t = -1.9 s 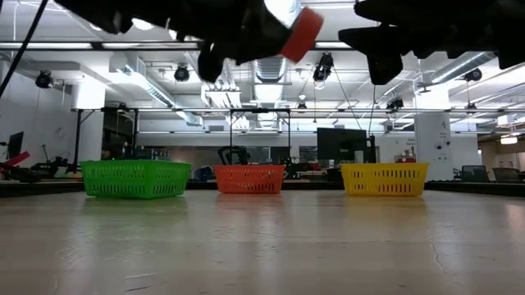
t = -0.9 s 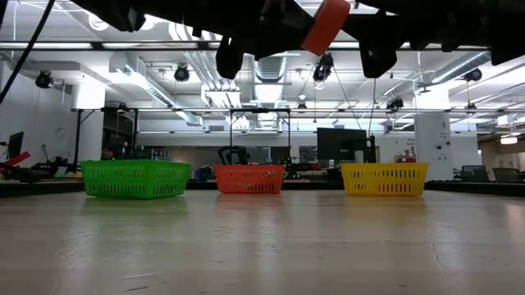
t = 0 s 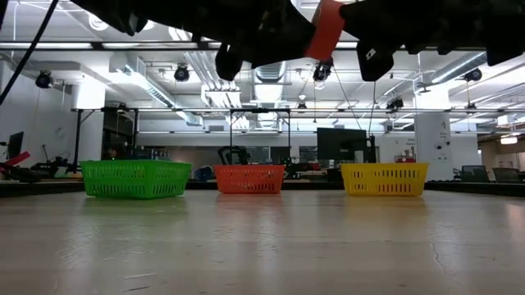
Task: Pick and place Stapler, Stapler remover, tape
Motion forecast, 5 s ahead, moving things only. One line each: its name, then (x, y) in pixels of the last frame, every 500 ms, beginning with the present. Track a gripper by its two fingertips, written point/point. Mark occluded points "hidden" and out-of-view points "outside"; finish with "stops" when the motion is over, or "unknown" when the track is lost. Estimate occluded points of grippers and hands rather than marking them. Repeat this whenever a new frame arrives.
red tape roll: (325, 29) (323, 60) (344, 120) (357, 142) (362, 166) (366, 185) stops
robot's left gripper: (311, 37)/(321, 27) (300, 49)/(316, 35) (272, 62)/(285, 52) (268, 61)/(281, 50) (266, 66)/(279, 55) (266, 65)/(279, 54) (249, 66)/(257, 49) (73, 78)/(44, 41) outside outside outside
robot's right gripper: (337, 17)/(336, 19) (332, 50)/(331, 52) (341, 113)/(341, 113) (351, 138)/(353, 139) (358, 162)/(362, 162) (339, 140)/(350, 144) (348, 113)/(349, 115) (355, 72)/(355, 72) (354, 72)/(354, 72) (354, 72)/(354, 72) (357, 79)/(357, 79)

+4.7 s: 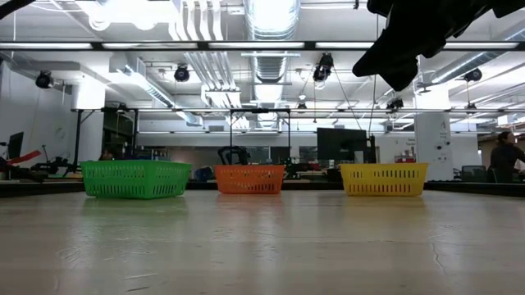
yellow tape roll: hidden (10, 158) (108, 105) (231, 39) (283, 11) (287, 7) (290, 2) (293, 3) (296, 5) (298, 6) (300, 10)
robot's left gripper: outside outside (173, 63)/(176, 59) (240, 28)/(246, 23) (278, 3)/outside (290, 1)/outside (289, 3)/outside (289, 1)/outside (288, 1)/outside (289, 1)/outside (288, 1)/outside
robot's right gripper: (354, 73)/(354, 73) (358, 82)/(358, 82) (365, 55)/(365, 55) outside outside/(325, 10) outside/(291, 27) outside/(295, 14) outside/(295, 3) outside outside outside

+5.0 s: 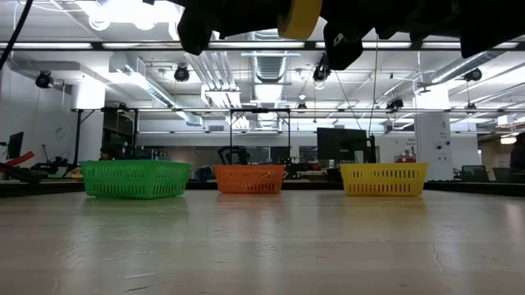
yellow tape roll: (300, 10) (304, 41) (337, 95) (361, 145) (368, 163) (371, 173) (374, 181) stops
robot's left gripper: (288, 1)/outside (252, 10)/outside (241, 9)/outside (235, 26)/(252, 10) (235, 27)/(251, 11) (232, 35)/(247, 22) (257, 69)/(257, 69) (207, 61)/(207, 61) (158, 61)/(158, 61) (145, 43)/(145, 42) (144, 46)/(143, 45)
robot's right gripper: outside (299, 21)/(296, 27) (325, 100)/(326, 102) (350, 144)/(353, 145) (348, 162)/(356, 163) (339, 127)/(349, 134) (338, 92)/(338, 93) (415, 48)/(415, 48) (426, 42)/(426, 42) (456, 20)/(456, 20) (493, 48)/(493, 48)

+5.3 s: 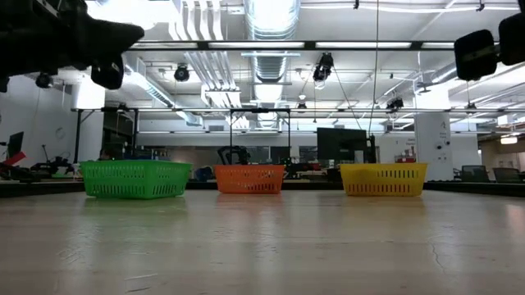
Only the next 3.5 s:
robot's left gripper: (140, 24)/(139, 23) (137, 35)/(136, 34) stops
robot's right gripper: (518, 22)/(518, 22) (508, 39)/(508, 39) stops

